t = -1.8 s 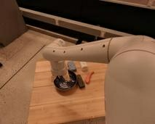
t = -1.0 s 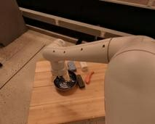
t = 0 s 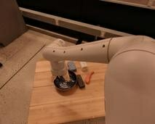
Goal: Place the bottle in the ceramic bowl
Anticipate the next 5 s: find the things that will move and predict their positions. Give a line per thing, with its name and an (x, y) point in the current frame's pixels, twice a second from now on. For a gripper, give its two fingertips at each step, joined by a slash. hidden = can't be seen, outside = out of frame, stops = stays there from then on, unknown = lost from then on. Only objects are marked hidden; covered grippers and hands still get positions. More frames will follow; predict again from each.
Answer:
robot's right gripper: (54, 82)/(69, 80) (54, 82)/(69, 80) (57, 68)/(71, 64) (62, 55)/(76, 52) (62, 55)/(76, 53) (68, 56)/(81, 52) (70, 49)/(82, 47) (78, 51)/(89, 50) (78, 52)/(89, 50) (79, 60)/(89, 57) (80, 62)/(90, 58)

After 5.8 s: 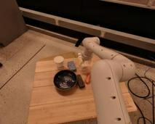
small white plastic bottle: (83, 63) (83, 63) (82, 61) (79, 53) (74, 51) (67, 56) (60, 62) (60, 66) (64, 75) (68, 80) (68, 81)
robot's right gripper: (79, 67)/(88, 64) (81, 67)/(87, 65) (84, 62)/(84, 62) (80, 55)/(81, 55) (76, 55)/(77, 55) (67, 59)/(68, 59) (61, 65)/(62, 64) (63, 68)/(63, 68) (65, 77)/(66, 76) (70, 82)/(70, 82) (67, 83)/(69, 82)

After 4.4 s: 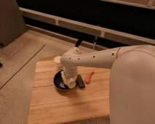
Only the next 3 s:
robot's right gripper: (69, 82)/(70, 82) (68, 83)/(69, 82) (65, 85)/(71, 81) (65, 85)/(71, 81) (64, 85)/(72, 81) (61, 86)/(75, 79) (61, 86)/(75, 79)

